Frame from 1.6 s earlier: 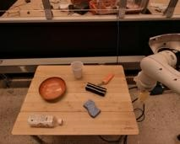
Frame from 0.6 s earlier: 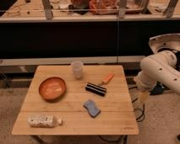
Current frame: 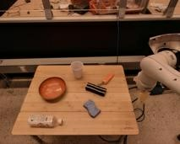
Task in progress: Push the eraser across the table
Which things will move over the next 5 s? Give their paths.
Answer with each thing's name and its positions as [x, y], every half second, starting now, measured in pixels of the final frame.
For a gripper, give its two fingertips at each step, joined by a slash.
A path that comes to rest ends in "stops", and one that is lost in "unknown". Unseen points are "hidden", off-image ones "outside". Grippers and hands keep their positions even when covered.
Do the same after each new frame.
robot's right gripper: [139, 103]/[133, 83] [132, 100]/[127, 80] [127, 97]/[122, 77] [124, 95]/[119, 76] [121, 94]/[116, 75] [118, 94]/[113, 76] [115, 92]/[112, 78] [113, 89]/[112, 84] [112, 90]/[112, 88] [111, 92]/[111, 91] [111, 93]/[111, 92]

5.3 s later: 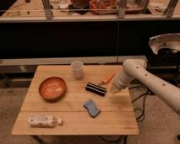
robot's right gripper: [111, 93]/[110, 92] [109, 93]/[109, 92] [106, 93]/[106, 92] [103, 93]/[103, 92] [100, 94]/[99, 93] [99, 93]/[98, 92] [97, 93]/[97, 92] [96, 93]/[96, 92] [97, 92]/[96, 91] stops

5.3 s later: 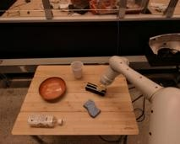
robot's right gripper: [97, 91]/[97, 90] [97, 91]/[97, 90] [97, 91]/[97, 90] [97, 91]/[97, 90] [97, 91]/[97, 90] [97, 91]/[97, 90] [96, 91]/[97, 90] [96, 91]/[96, 90] [97, 88]/[97, 87] [96, 86]/[96, 86] [100, 84]/[100, 83]

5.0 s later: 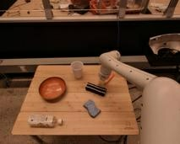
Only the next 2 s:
robot's right gripper: [100, 84]/[100, 83] [101, 82]/[101, 82] [99, 81]/[99, 81] [97, 82]/[97, 81] [95, 83]/[96, 82]

